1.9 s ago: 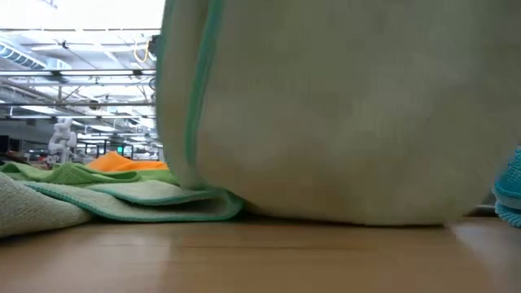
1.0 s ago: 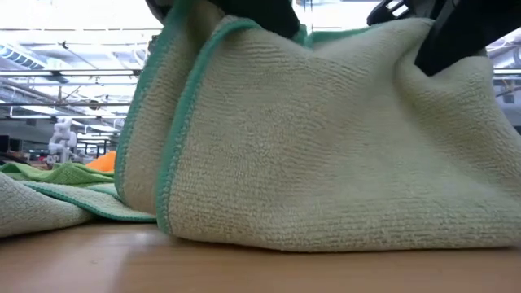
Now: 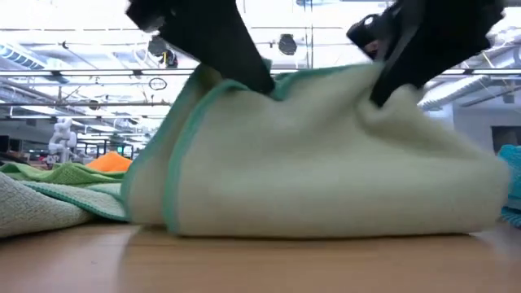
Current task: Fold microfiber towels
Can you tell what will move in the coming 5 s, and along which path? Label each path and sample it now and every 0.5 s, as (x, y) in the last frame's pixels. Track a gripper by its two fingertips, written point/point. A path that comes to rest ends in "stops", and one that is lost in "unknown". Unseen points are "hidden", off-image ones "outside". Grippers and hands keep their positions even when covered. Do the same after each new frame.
pale green-trimmed towel with white tag: (316, 160) (302, 174) (297, 175) (281, 112) (297, 124) (298, 135) (299, 147) (302, 148) (306, 146) (308, 144) (303, 143)
robot's left gripper: (263, 85)/(264, 85) (248, 141)/(249, 142) (248, 134)/(248, 134) outside (291, 13)/(291, 12) (345, 58)/(346, 57) (354, 50)/(354, 50) (358, 44)/(359, 43) (361, 21)/(365, 12) (273, 28)/(292, 1) (295, 43)/(328, 45)
robot's right gripper: (370, 108)/(369, 108) (333, 138)/(332, 137) (327, 138)/(327, 138) (338, 27)/(337, 27) (362, 52)/(362, 52) (452, 93)/(425, 107) (443, 47)/(413, 64) (376, 71)/(352, 66) (343, 98)/(342, 97) (333, 91)/(332, 91) (315, 83)/(315, 83)

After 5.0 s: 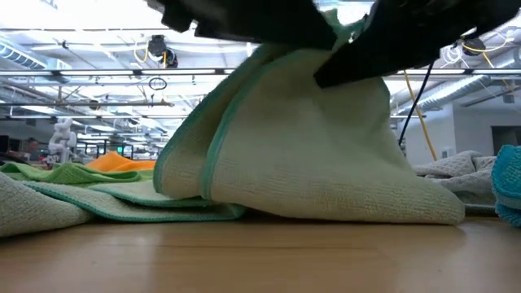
pale green-trimmed towel with white tag: (303, 143) (301, 143) (310, 139) (321, 135) (332, 130) (342, 126) (352, 122) (364, 119) (374, 119) (363, 120) (347, 104)
robot's left gripper: (295, 43)/(328, 45) (292, 50)/(318, 58) (315, 64)/(316, 64) (357, 47)/(359, 46) (383, 60)/(384, 60) (385, 61)/(386, 60) (381, 63)/(383, 61) (302, 69)/(310, 63) (231, 150)/(234, 160) (246, 170)/(249, 178) (245, 196)/(247, 205)
robot's right gripper: (315, 83)/(315, 83) (307, 83)/(307, 83) (318, 68)/(318, 69) outside/(351, 1) outside (366, 7)/(350, 5) outside outside outside (379, 10)/(379, 10) outside

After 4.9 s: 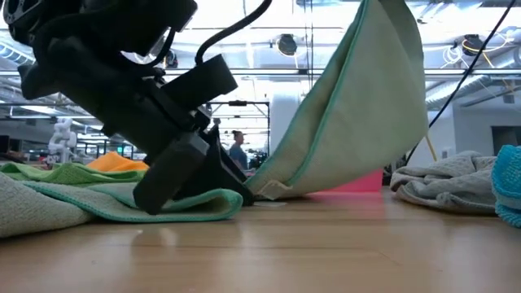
pale green-trimmed towel with white tag: (357, 112) (309, 69) (292, 97) (331, 145) (335, 146) (335, 146) (335, 146) (327, 141) (323, 143) (340, 157) (328, 150)
pale green-trimmed towel: (94, 203) (94, 203) (94, 203) (94, 203) (94, 203) (94, 203) (94, 203) (94, 186) (87, 175) (72, 208) (67, 204)
robot's left gripper: (243, 197)/(245, 213) (219, 33)/(218, 32) (192, 90)/(192, 90) (182, 162)/(180, 158) (183, 152)/(179, 138) (187, 160)/(171, 173) (189, 180)/(172, 199) (187, 185)/(185, 187) outside (104, 203)/(100, 204) (93, 170)/(89, 170)
robot's right gripper: outside outside outside (353, 53)/(353, 53) (352, 51)/(352, 51) (352, 50)/(352, 51) (351, 48)/(351, 48) (351, 48)/(351, 49) outside (400, 28)/(400, 28) (391, 34)/(390, 34)

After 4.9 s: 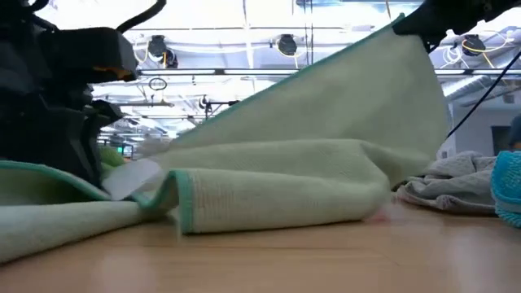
pale green-trimmed towel with white tag: (326, 149) (337, 153) (349, 156) (358, 160) stops
pale green-trimmed towel: (65, 208) (75, 192) (85, 176) (91, 168) (80, 197) (80, 197) (77, 197) (75, 198) (143, 118) (132, 131) (126, 145)
robot's left gripper: (93, 200)/(89, 201) (86, 169)/(78, 167) (71, 205)/(70, 205) (127, 125)/(123, 124) (81, 149)/(80, 153) (124, 123)/(124, 123) (155, 138)/(145, 136) (126, 180)/(122, 181) (165, 51)/(165, 52) (147, 95)/(148, 95) (153, 84)/(157, 81)
robot's right gripper: (391, 31)/(391, 31) (391, 36)/(391, 36) (396, 47)/(396, 48) stops

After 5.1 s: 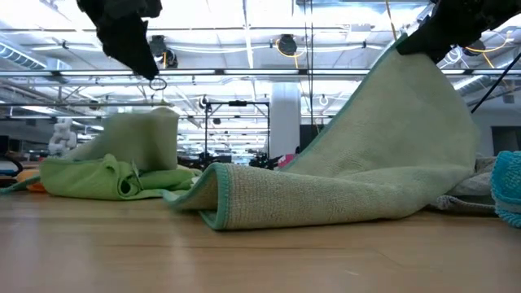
pale green-trimmed towel with white tag: (358, 160) (358, 160) (358, 161) (358, 163) (355, 161) (354, 152) (363, 149) (363, 149) (358, 150) (340, 161) (323, 171)
robot's left gripper: (153, 80)/(157, 75) (175, 78)/(173, 67) (186, 155)/(180, 154) (175, 176)/(152, 194) (179, 179)/(178, 180) (206, 141)/(206, 142) (208, 195)/(207, 196) (207, 172)/(198, 184) (196, 146)/(185, 153) (215, 206)/(214, 207) (160, 220)/(160, 220)
robot's right gripper: (396, 52)/(396, 52) (395, 52)/(395, 52) (395, 60)/(395, 60) (395, 63)/(395, 63) (393, 59)/(393, 59) (391, 32)/(391, 33) (392, 30)/(392, 30) (393, 32)/(392, 32) (391, 33)/(391, 33) (385, 26)/(385, 26) (345, 3)/(345, 3)

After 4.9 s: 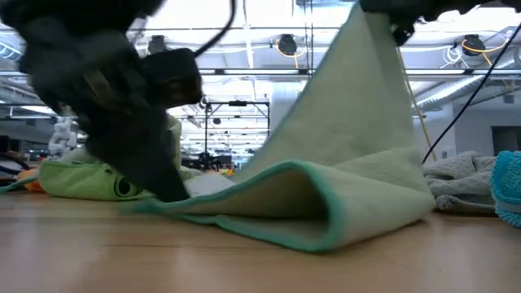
pale green-trimmed towel with white tag: (326, 169) (312, 180) (298, 191) (289, 190) (285, 187) (281, 184) (279, 173) stops
robot's left gripper: (165, 229)/(164, 228) (188, 147)/(187, 144) (252, 32)/(254, 26) (277, 64)/(289, 43) (287, 81)/(293, 73) (290, 73)/(291, 73) (292, 60)/(292, 60) (285, 67)/(285, 67) (282, 70)/(282, 70) (282, 72)/(282, 72) (280, 79)/(280, 79)
robot's right gripper: (357, 6)/(357, 7) (295, 43)/(295, 43) (298, 46)/(298, 46) (295, 56)/(295, 56) (287, 56)/(287, 56) (308, 71)/(307, 76) (355, 85)/(344, 92) (339, 57)/(318, 63) (322, 80)/(299, 88) (319, 96)/(294, 102) (317, 86)/(309, 88)

